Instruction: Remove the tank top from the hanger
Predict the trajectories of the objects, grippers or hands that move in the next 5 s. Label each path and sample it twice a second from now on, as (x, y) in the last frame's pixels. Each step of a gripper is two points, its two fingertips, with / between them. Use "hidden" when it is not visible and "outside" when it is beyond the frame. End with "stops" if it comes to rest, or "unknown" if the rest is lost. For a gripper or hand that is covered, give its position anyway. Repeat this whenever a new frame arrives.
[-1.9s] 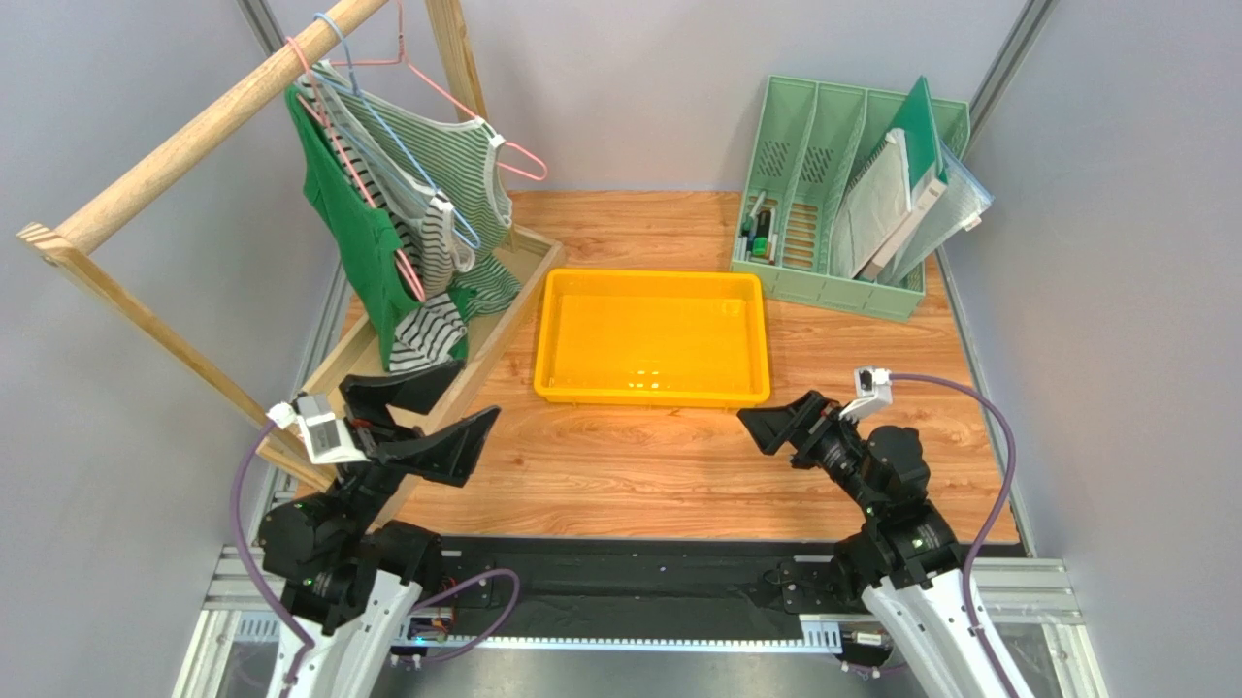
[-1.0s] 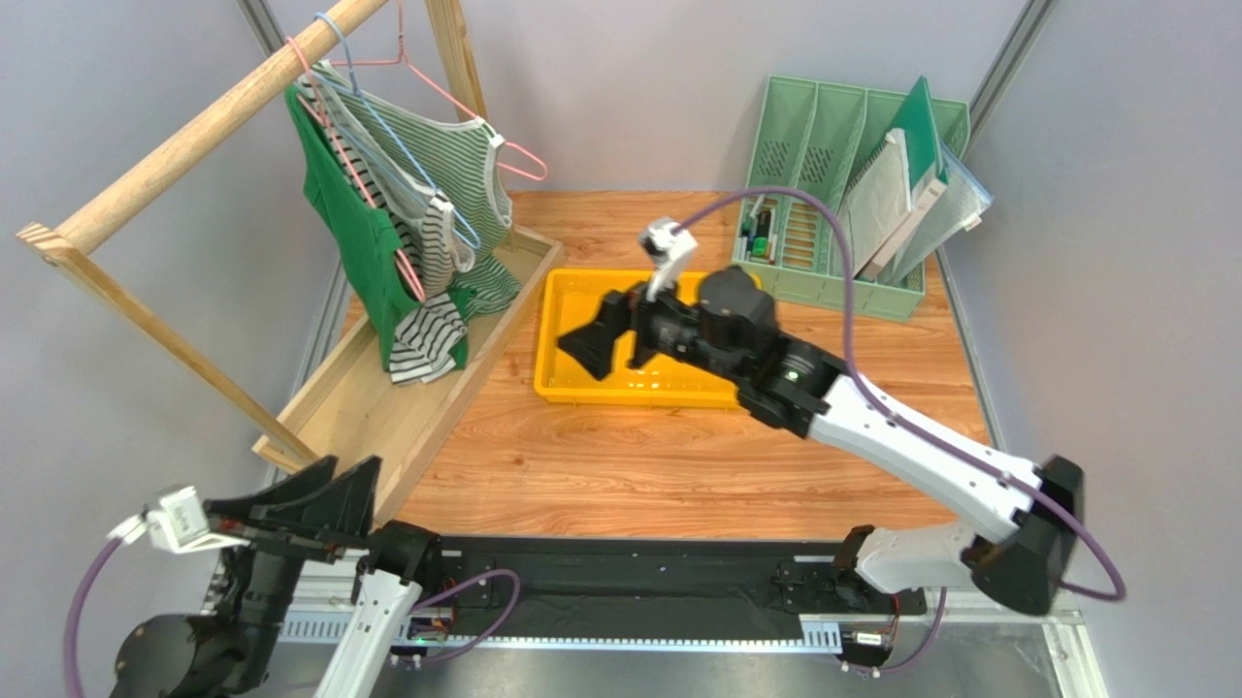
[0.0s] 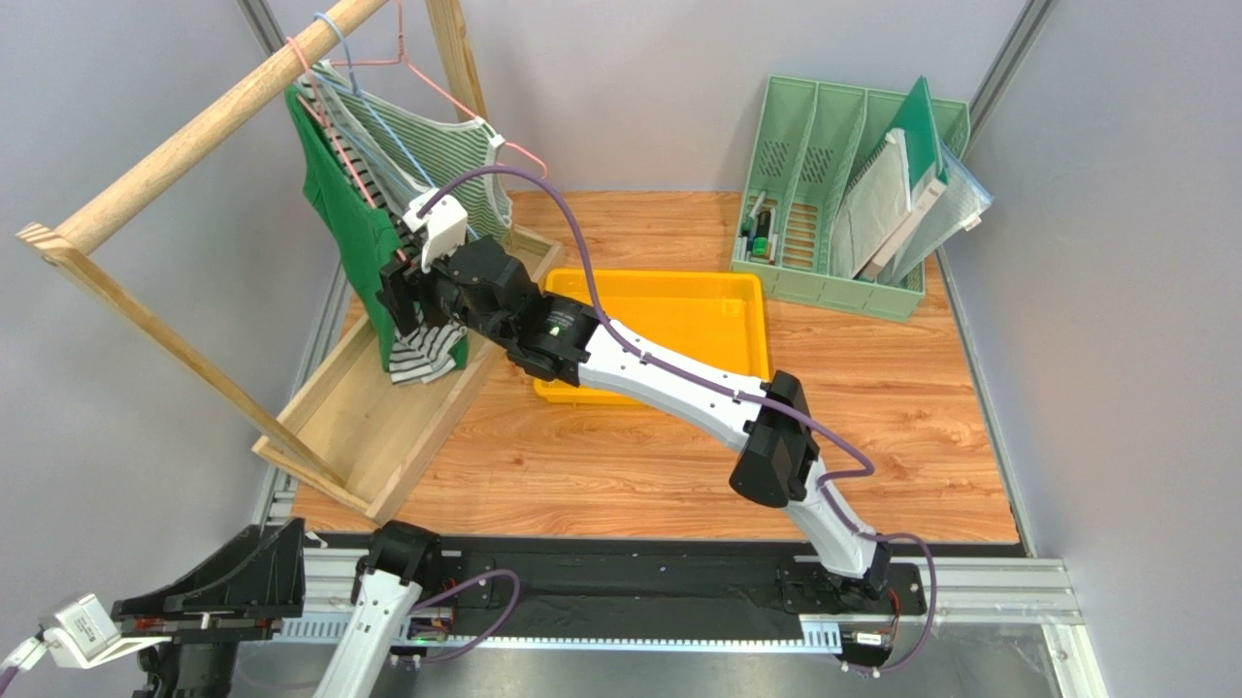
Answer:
solid green tank top: (369, 237) (369, 237) (346, 254) (336, 292) (346, 327) (396, 360) (431, 389) (433, 397) (426, 395) (414, 397) (403, 407)
pink wire hanger: (359, 174) (359, 174) (304, 176) (296, 198) (308, 224) (370, 268) (414, 309) (409, 326) (400, 324) (386, 333) (368, 353)
robot's left gripper: (253, 527)/(294, 519) (254, 536)/(295, 532) (265, 536)/(306, 538) (269, 533)/(310, 535) (299, 515)/(338, 528) (372, 397)/(394, 405) (458, 345)/(473, 336) (453, 322)/(461, 316) (443, 306)/(443, 306) (406, 308)/(406, 308) (388, 328)/(388, 328)
robot's right gripper: (380, 294)/(420, 268) (384, 265)/(394, 259) (378, 273)/(378, 273) (372, 263)/(372, 263) (431, 311)/(431, 311) (496, 364)/(496, 364) (531, 384)/(531, 384) (523, 402)/(523, 402) (524, 422)/(550, 383) (515, 432)/(549, 389) (472, 430)/(502, 390)

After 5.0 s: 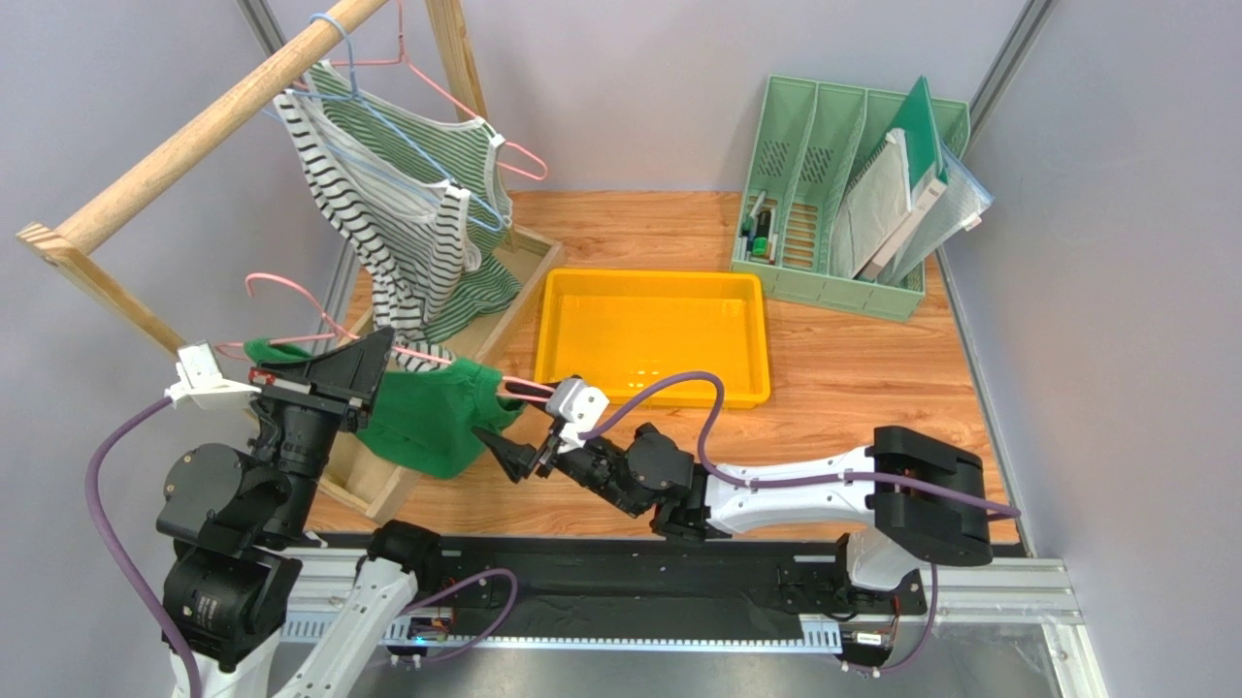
solid green tank top: (404, 407) (392, 413) (406, 406) (418, 407) (401, 404) (432, 413) (461, 370) (586, 268) (663, 229) (650, 291) (653, 319)
pink wire hanger: (369, 353) (361, 364) (329, 352) (352, 341) (408, 344) (445, 384) (410, 416) (366, 425) (367, 417) (377, 413) (384, 414)
robot's left gripper: (388, 328)/(388, 328) (376, 334)/(376, 334) (345, 331)/(345, 331) (360, 312)/(360, 312) (403, 299)/(403, 299) (457, 349)/(457, 349) (444, 398)/(444, 398) (401, 425)/(401, 425) (417, 416)/(417, 416) (431, 410)/(431, 410) (435, 414)/(435, 414)
robot's right gripper: (472, 430)/(502, 390) (480, 410)/(481, 409) (517, 407)/(517, 407) (550, 413)/(550, 413) (496, 399)/(496, 399) (499, 388)/(499, 388) (493, 326)/(493, 326) (580, 152)/(580, 152) (669, 66)/(669, 66) (666, 265)/(666, 265) (735, 311)/(737, 311)

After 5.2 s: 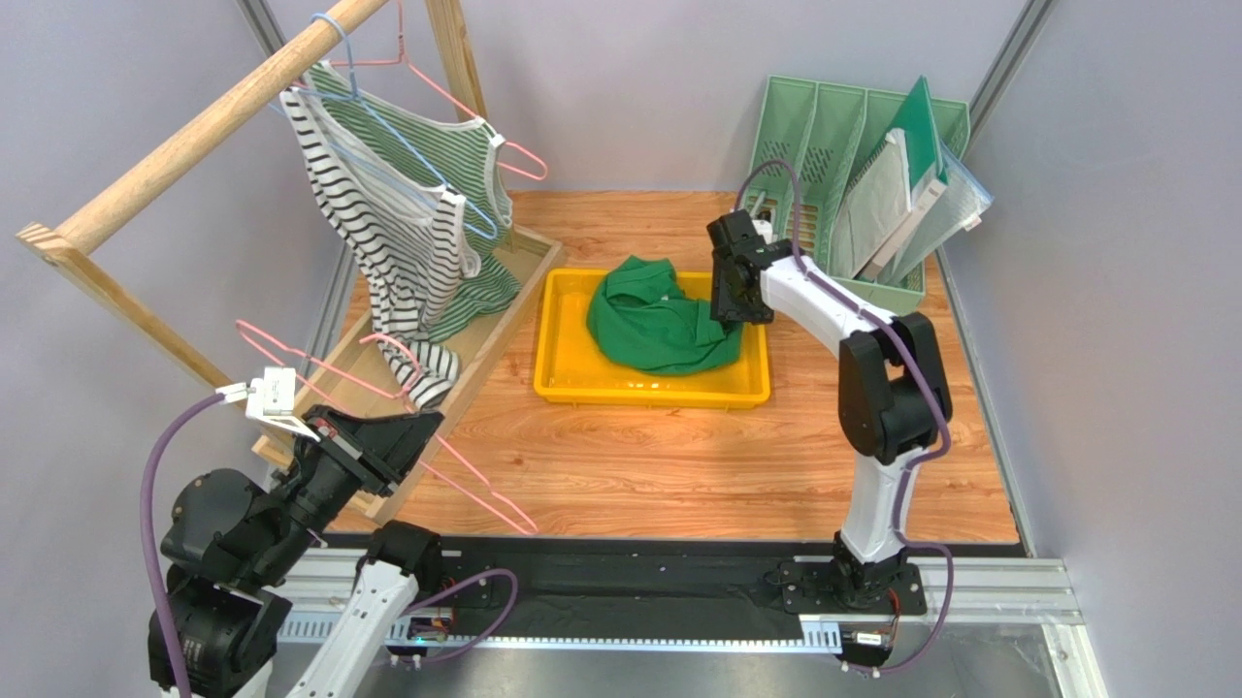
pink wire hanger: (386, 415) (387, 407) (386, 392) (398, 394) (419, 398) (439, 397) (483, 374) (475, 376) (455, 393) (422, 419) (413, 420)
robot's left gripper: (438, 412)/(438, 412) (433, 396)/(433, 396) (432, 372)/(432, 372) (437, 373)/(437, 373) (451, 381)/(451, 381) (463, 385)/(463, 385) (466, 383)/(467, 379) (493, 379)/(502, 361) (507, 362)/(507, 362) (481, 370)/(481, 370) (470, 368)/(470, 368)
robot's right gripper: (726, 318)/(751, 321) (710, 320)/(763, 308) (596, 454)/(624, 411) (521, 510)/(544, 452) (504, 461)/(515, 434) (528, 467)/(537, 445) (548, 463)/(558, 444) (542, 474)/(550, 452) (525, 505)/(541, 452) (533, 503)/(563, 448) (516, 511)/(519, 506)

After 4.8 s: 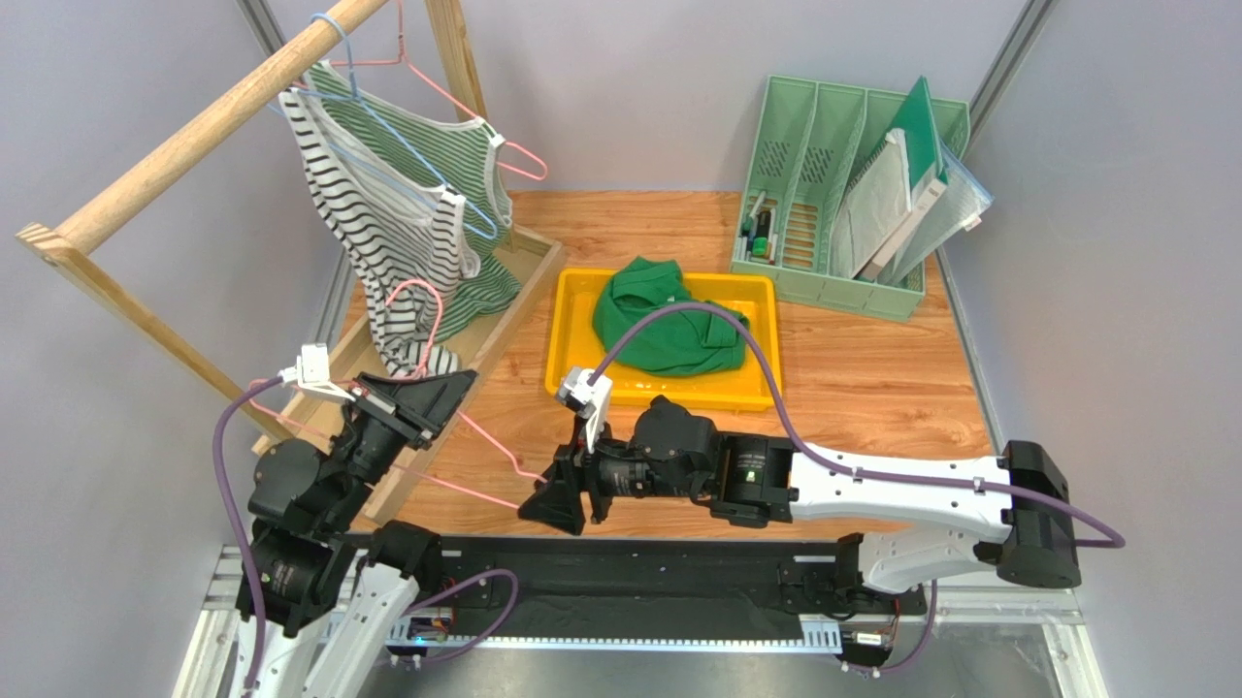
pink wire hanger: (411, 423) (415, 413) (427, 358) (302, 284) (216, 255) (205, 255) (213, 253) (224, 257) (228, 266) (236, 282) (239, 291)
robot's left gripper: (470, 369)/(470, 369) (464, 378)/(473, 368) (421, 431)/(439, 430) (391, 472)/(415, 464) (366, 493)/(391, 483) (360, 500)/(384, 490) (360, 500)/(384, 490) (364, 500)/(387, 490) (360, 502)/(383, 493) (357, 490)/(377, 496) (384, 369)/(402, 372)
robot's right gripper: (519, 514)/(532, 492) (526, 501)/(526, 501) (564, 447)/(564, 447) (449, 358)/(449, 358) (369, 327)/(369, 327) (363, 341)/(363, 341) (360, 337)/(360, 337) (362, 343)/(362, 343) (357, 364)/(377, 339) (391, 388)/(440, 322) (564, 434)/(614, 383)

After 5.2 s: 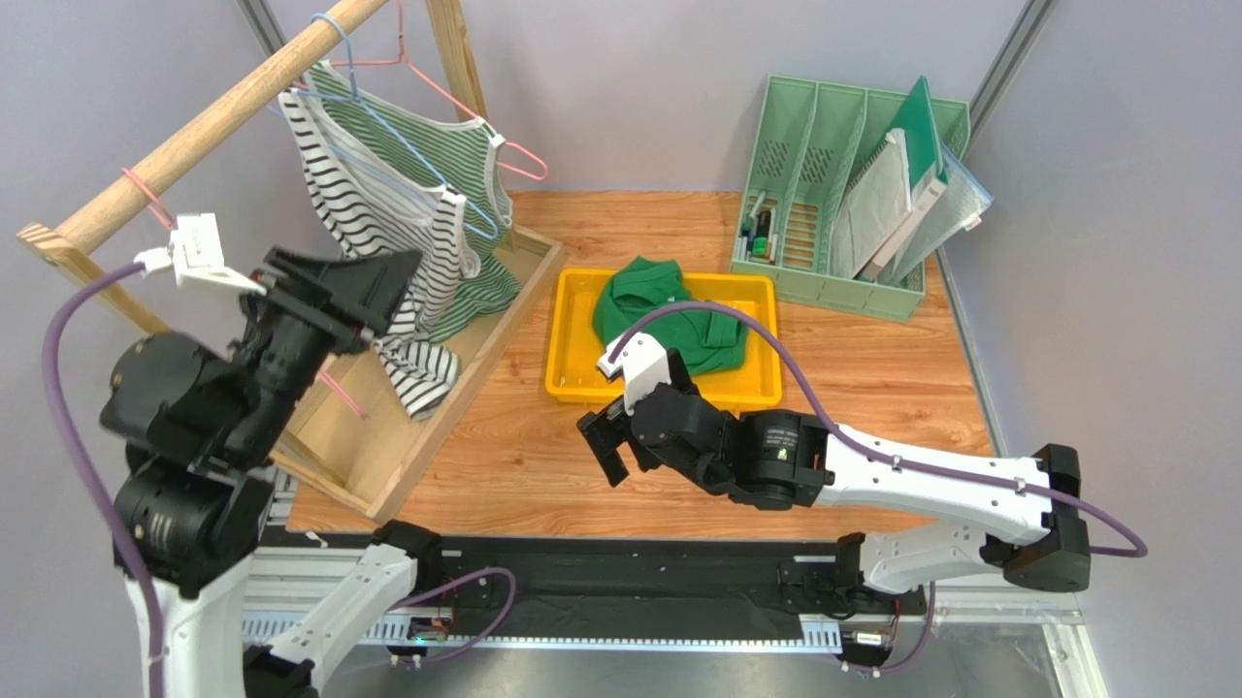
black-and-white striped tank top: (394, 244) (394, 244) (394, 244) (396, 260) (400, 280) (415, 302) (450, 332) (461, 351) (466, 360) (476, 355) (488, 358)
blue wire hanger: (388, 140) (388, 140) (388, 140) (377, 140) (363, 155) (368, 239) (438, 281) (447, 318) (455, 330) (459, 331) (454, 315)
robot's left gripper: (396, 265)/(417, 250) (412, 179)/(440, 146) (408, 164)/(424, 144) (406, 147)/(406, 147) (353, 137)/(353, 137) (391, 237)/(391, 237) (455, 293)/(455, 293) (455, 340)/(455, 340) (462, 353)/(462, 353) stops
robot's right gripper: (594, 442)/(647, 401) (631, 419)/(691, 392) (675, 412)/(735, 387) (681, 412)/(741, 387) (670, 413)/(729, 385) (653, 417)/(711, 387) (589, 439)/(630, 387) (516, 296)/(568, 256) (501, 257)/(542, 241) (545, 223)/(545, 223) (557, 215)/(557, 215)

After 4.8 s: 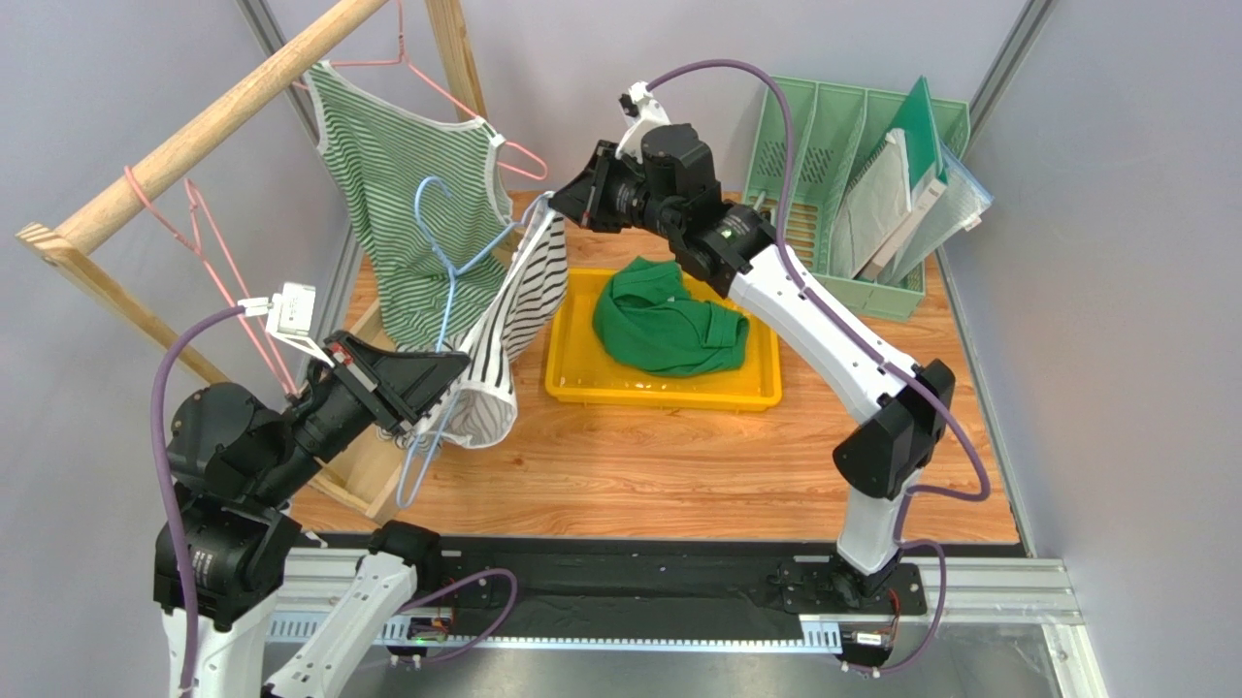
black-and-white striped tank top: (487, 347) (489, 382) (468, 393) (467, 396) (495, 428) (517, 377) (588, 346) (634, 374) (612, 405) (600, 419) (598, 417)
blue wire hanger: (458, 330) (445, 282) (429, 211) (389, 152) (368, 147) (331, 189) (354, 215) (363, 227) (370, 237) (373, 250) (369, 264)
robot's left gripper: (466, 355)/(466, 355) (459, 319)/(459, 319) (446, 240)/(446, 240) (412, 194)/(412, 194) (403, 183)/(403, 183) (361, 267)/(361, 267) (379, 283)/(379, 283) (384, 288)/(384, 288) (384, 304)/(384, 304) (390, 314)/(390, 314) (385, 330)/(385, 330)
robot's right gripper: (557, 199)/(557, 199) (559, 287)/(559, 287) (548, 321)/(548, 321) (548, 343)/(548, 343) (555, 334)/(555, 334) (574, 251)/(574, 251) (682, 218)/(682, 218) (652, 229)/(652, 229) (564, 325)/(564, 325) (539, 447)/(563, 422) (529, 462)/(560, 424)

